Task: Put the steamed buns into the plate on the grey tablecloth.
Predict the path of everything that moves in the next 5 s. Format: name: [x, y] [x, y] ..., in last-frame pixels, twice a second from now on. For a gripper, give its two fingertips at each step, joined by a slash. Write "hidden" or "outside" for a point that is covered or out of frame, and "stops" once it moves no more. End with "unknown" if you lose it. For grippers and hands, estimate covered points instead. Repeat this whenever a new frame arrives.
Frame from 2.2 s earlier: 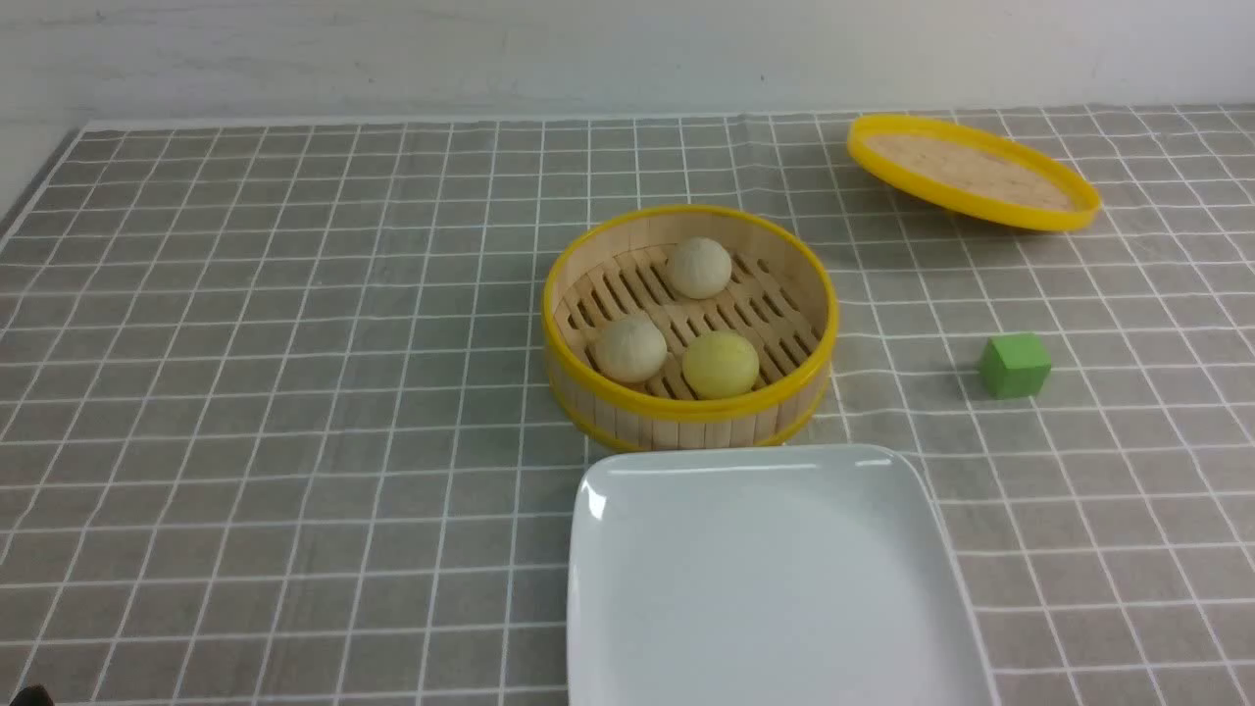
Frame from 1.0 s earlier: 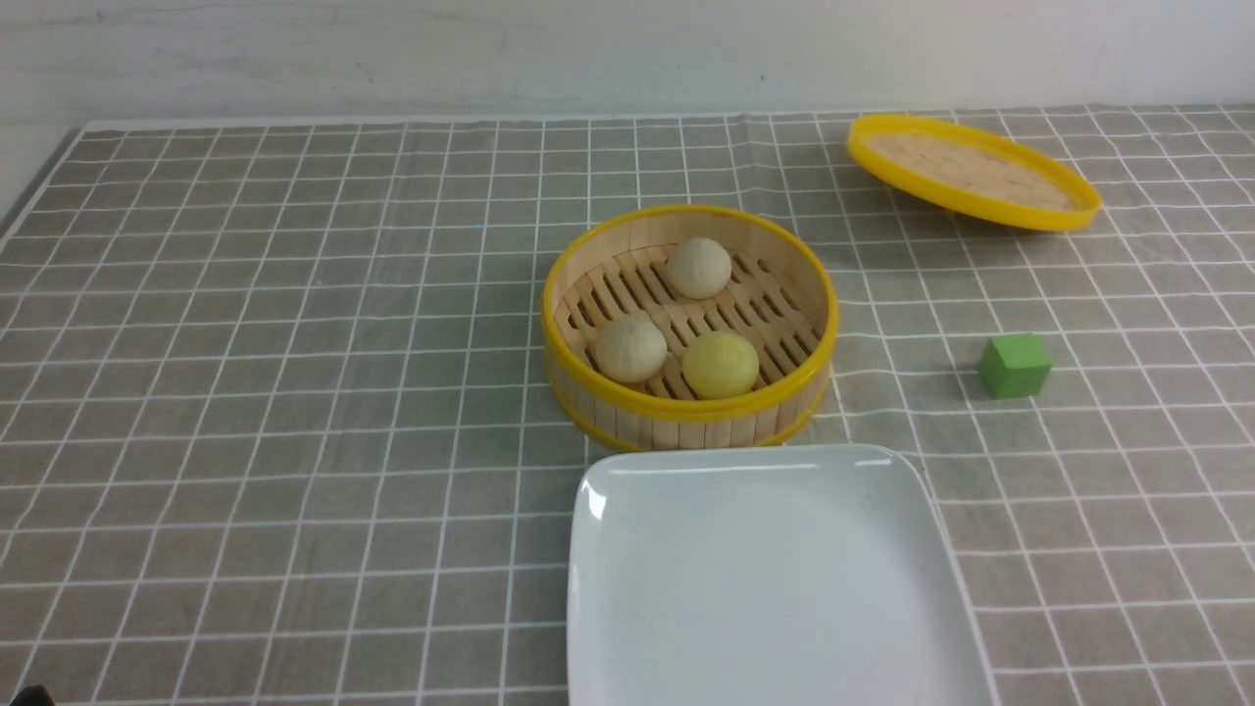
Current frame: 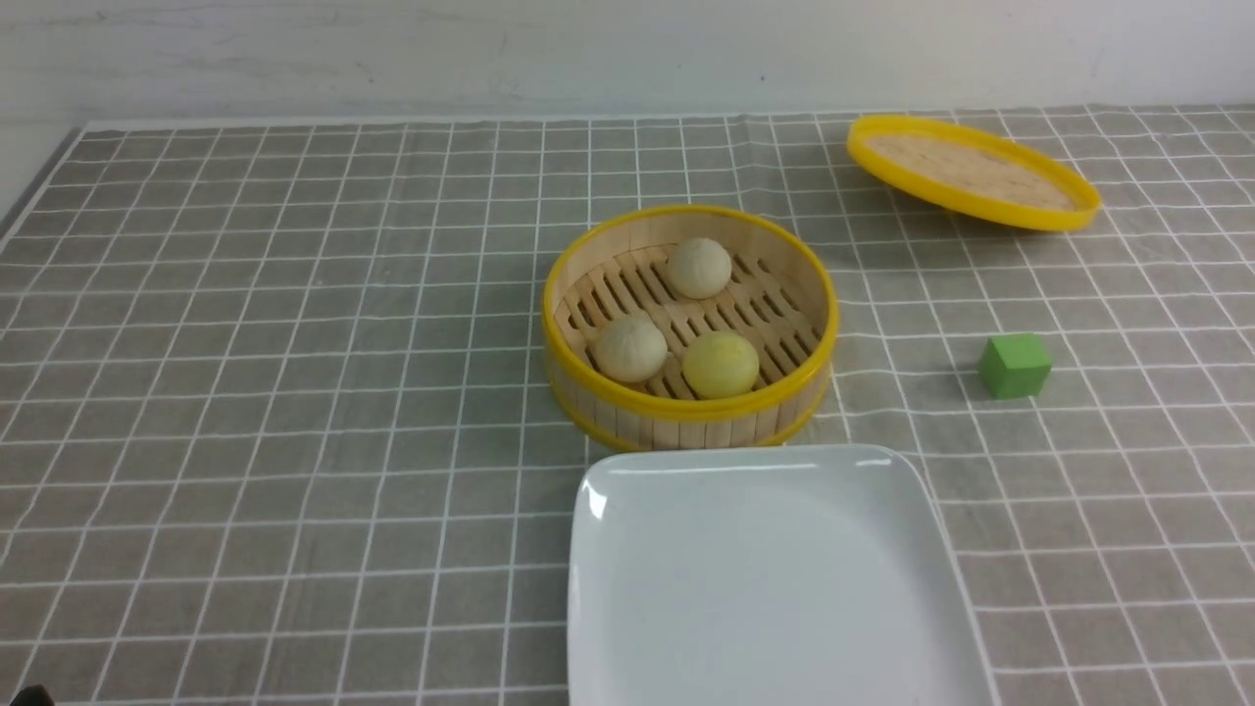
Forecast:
yellow steamed bun: [720, 365] [720, 365] [720, 365] [720, 365] [753, 344] [816, 388] [849, 575] [863, 649] stops
white steamed bun: [698, 267] [698, 267] [698, 267] [698, 267] [698, 267] [698, 267] [698, 267] [699, 270] [700, 275] [758, 377] [855, 545]
robot's left gripper: outside [76, 661]/[72, 627] [84, 593]/[84, 593] [193, 662]/[194, 662] [192, 668]/[197, 666] [183, 673]/[194, 668] [181, 665]/[196, 658] [179, 665]/[198, 657] [179, 666]/[201, 656] [178, 666]/[203, 655] [181, 633]/[209, 621]
robot's right gripper: outside outside [973, 434]/[1006, 428] [736, 353]/[773, 336] [737, 344]/[740, 343] [867, 466]/[871, 464] [828, 591]/[886, 562] [696, 246]/[754, 231] [676, 282]/[704, 273] [797, 191]/[801, 189] [861, 537]/[868, 536]

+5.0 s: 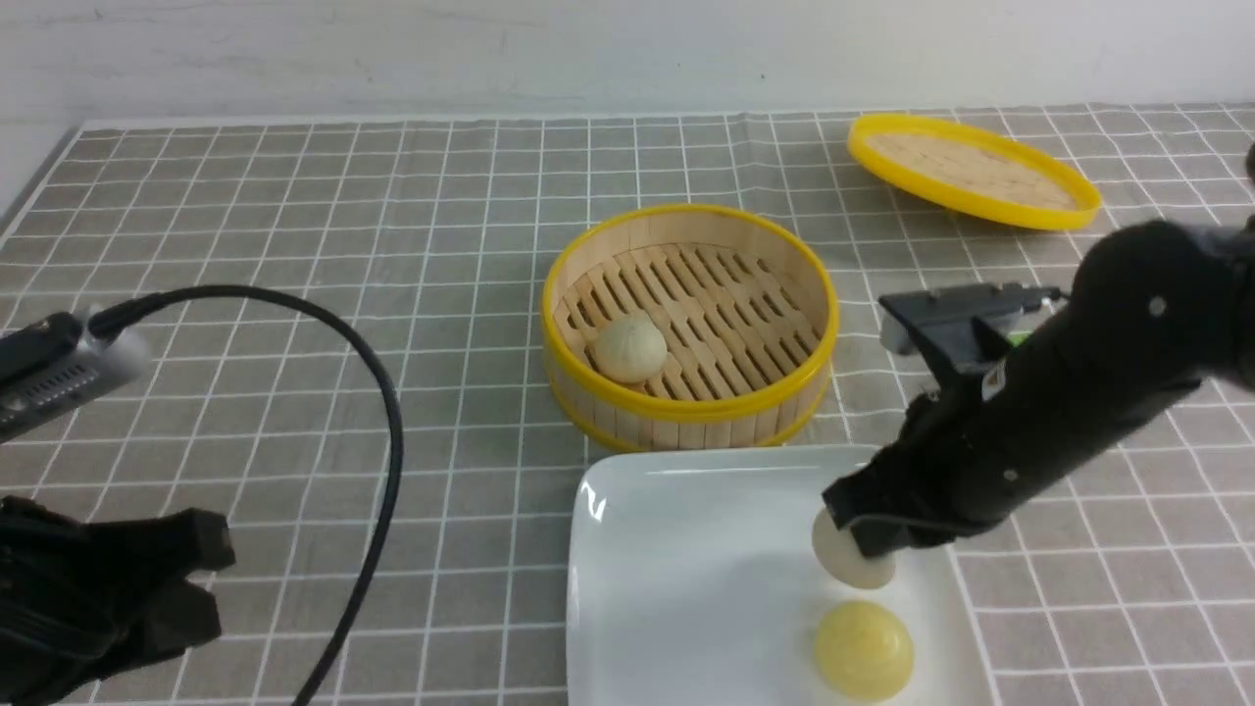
white steamed bun: [855, 545] [837, 564] stops
white steamed bun: [630, 349] [630, 349] [630, 349] [628, 352] [645, 415] [673, 518] [689, 581] stops
robot's left gripper: [181, 633]/[209, 621] [251, 483]/[298, 463] [528, 372]/[609, 363] [610, 312]/[660, 323] [604, 241]/[608, 242] [670, 537]/[677, 539] [660, 527]/[729, 541] [640, 398]/[694, 413] [641, 397]/[641, 397] [646, 382]/[646, 382] [470, 220]/[471, 221]
robot's right gripper: [861, 537]/[868, 536] [880, 519]/[938, 496] outside outside [1216, 582]/[1218, 581] [1214, 549]/[1217, 547] outside outside outside outside outside

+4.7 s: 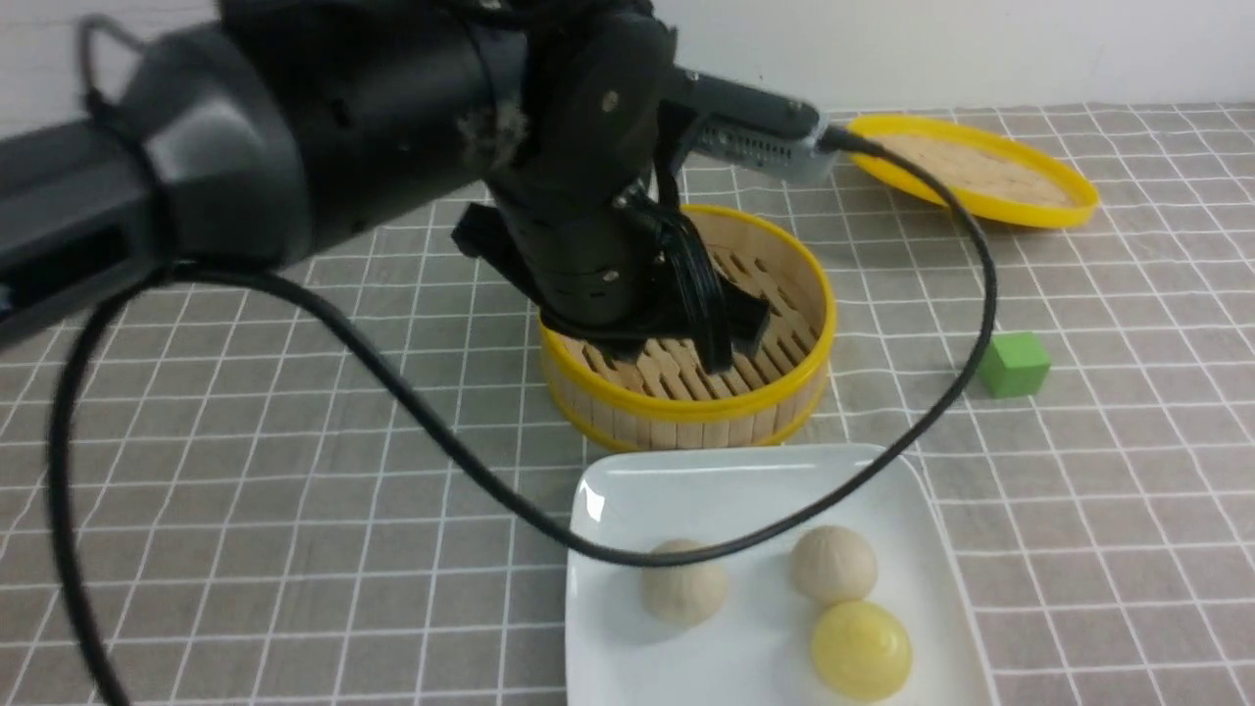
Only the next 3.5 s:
robot's left gripper: [630, 343]/[631, 344] [307, 147]/[307, 147] [192, 590]/[193, 590] [270, 656]/[273, 656] [240, 591]/[247, 592] [55, 694]/[65, 693] outside outside

